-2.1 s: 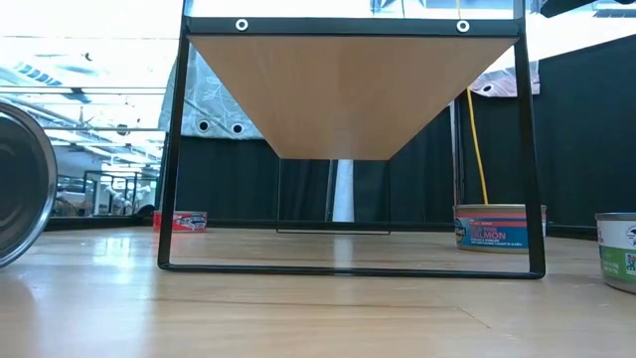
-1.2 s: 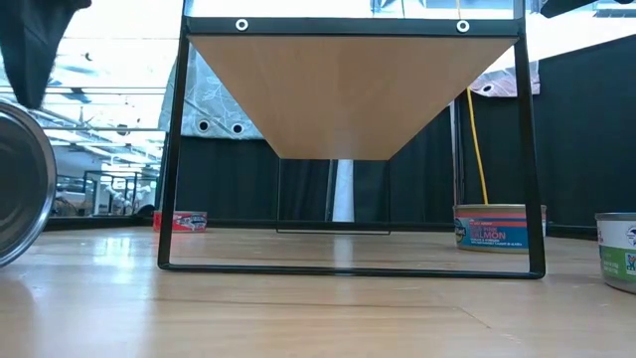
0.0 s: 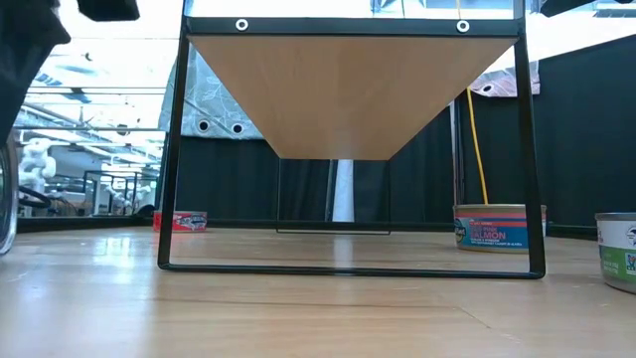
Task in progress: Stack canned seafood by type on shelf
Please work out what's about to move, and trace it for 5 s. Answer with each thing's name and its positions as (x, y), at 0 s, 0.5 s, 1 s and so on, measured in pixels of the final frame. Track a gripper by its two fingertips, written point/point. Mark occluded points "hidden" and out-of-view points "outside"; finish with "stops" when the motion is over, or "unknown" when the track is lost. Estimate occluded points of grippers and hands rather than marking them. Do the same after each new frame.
green tuna can: (0, 187) (1, 185) (3, 184) (2, 176) (1, 168) (0, 163) hidden hidden (360, 2) (344, 12) hidden
robot's left gripper: outside (10, 148)/outside (40, 147)/outside (57, 148)/outside (28, 160)/outside outside outside outside outside (344, 31)/(354, 7) (344, 46)/(355, 23)
robot's right gripper: outside/(534, 14) outside/(534, 14) outside/(534, 14) outside/(534, 14) outside/(533, 12) outside/(526, 9) outside outside outside outside outside

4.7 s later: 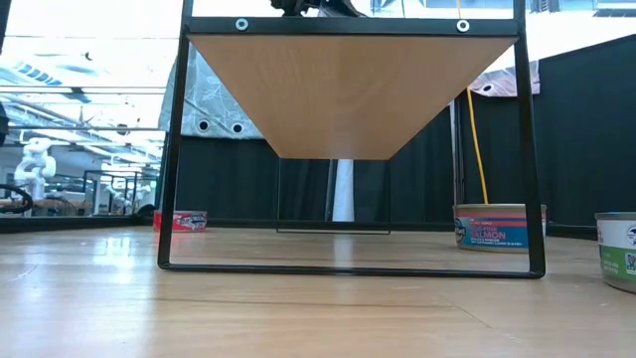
robot's left gripper: (340, 38)/(350, 14) (343, 48)/(354, 24) (334, 62)/(346, 41) (330, 68)/(346, 42) (326, 74)/(344, 47) outside outside (198, 31)/(208, 25) (181, 48)/(190, 42) stops
robot's right gripper: outside outside outside outside outside outside (596, 89)/(585, 106) (524, 136)/(519, 135) (533, 195)/(532, 195) (528, 197)/(528, 197) (528, 197)/(528, 197)

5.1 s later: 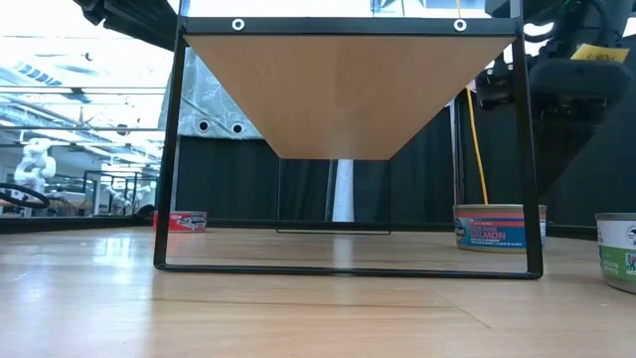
blue salmon can: (500, 228) (496, 228) (512, 211) (529, 208) (530, 209) (529, 209) (529, 209) (529, 209) (537, 210) (557, 114) hidden
robot's right gripper: (527, 196)/(527, 196) (532, 209)/(532, 209) (553, 218)/(553, 218) (573, 237)/(573, 236) (612, 186)/(611, 186) (560, 141)/(515, 147) (535, 158)/(471, 165) (542, 189)/(483, 192) (530, 200)/(493, 201) (562, 133)/(532, 144) outside

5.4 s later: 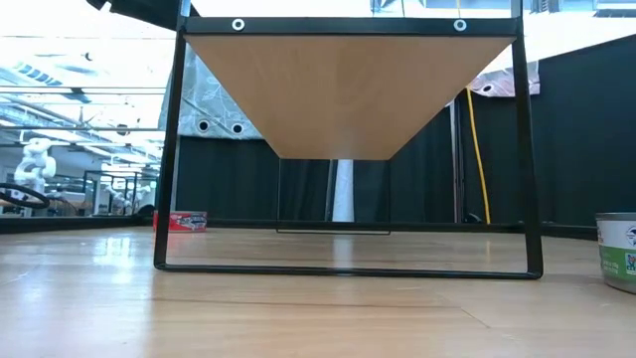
robot's left gripper: (186, 29)/(197, 22) (187, 29)/(197, 22) (184, 22)/(194, 13) (190, 4)/outside stops
robot's right gripper: outside outside/(337, 17) (359, 5)/(363, 29) (357, 28)/(359, 53) (349, 49)/(352, 74) (347, 46)/(354, 83) (346, 43)/(355, 83) (346, 45)/(355, 82) (345, 54)/(355, 87) (343, 51)/(352, 82) (341, 45)/(351, 80)

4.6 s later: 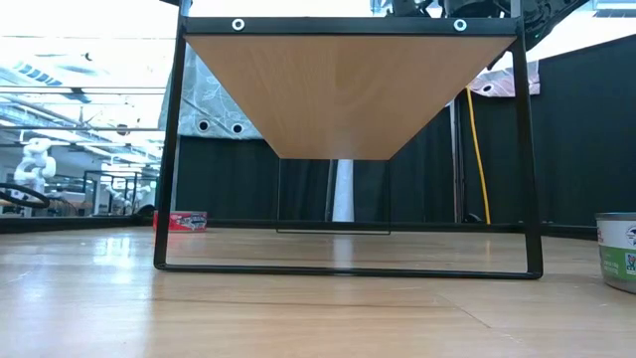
red seafood can: (180, 222) (180, 222) (180, 222) (180, 222) (180, 222) (180, 222) (179, 222) (178, 222) (177, 218) (168, 210) (161, 206)
robot's left gripper: (190, 5)/outside (190, 5)/outside (178, 45)/(188, 46) (184, 99)/(185, 99) (169, 168)/(169, 168) (172, 197)/(172, 197) (163, 203)/(163, 203) (157, 206)/(157, 206) (154, 207)/(154, 207) (138, 221)/(138, 221) (131, 208)/(131, 208)
robot's right gripper: (343, 48)/(351, 80) (341, 43)/(351, 77) outside/(423, 4) outside/(447, 44) outside/(450, 42) outside/(450, 41) outside/(451, 44) outside/(451, 44) outside/(454, 51) stops

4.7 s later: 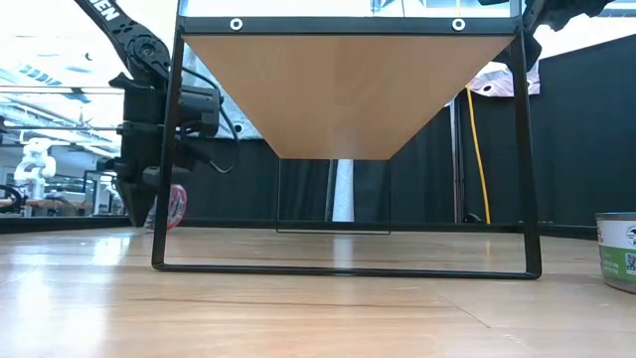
red seafood can: (163, 207) (159, 206) (156, 205) (155, 205) (154, 205) (152, 205) (146, 202) hidden hidden hidden hidden
robot's left gripper: (138, 222)/(138, 222) (128, 177)/(128, 177) (170, 129)/(164, 132) (179, 142)/(150, 151) (176, 163)/(143, 167) (169, 184)/(138, 189) (158, 192)/(142, 196) (124, 137)/(112, 135) outside outside outside
robot's right gripper: (470, 1)/(455, 53) (471, 4)/(456, 55) (472, 6)/(456, 55) (475, 14)/(459, 61) (482, 8)/(461, 59) stops

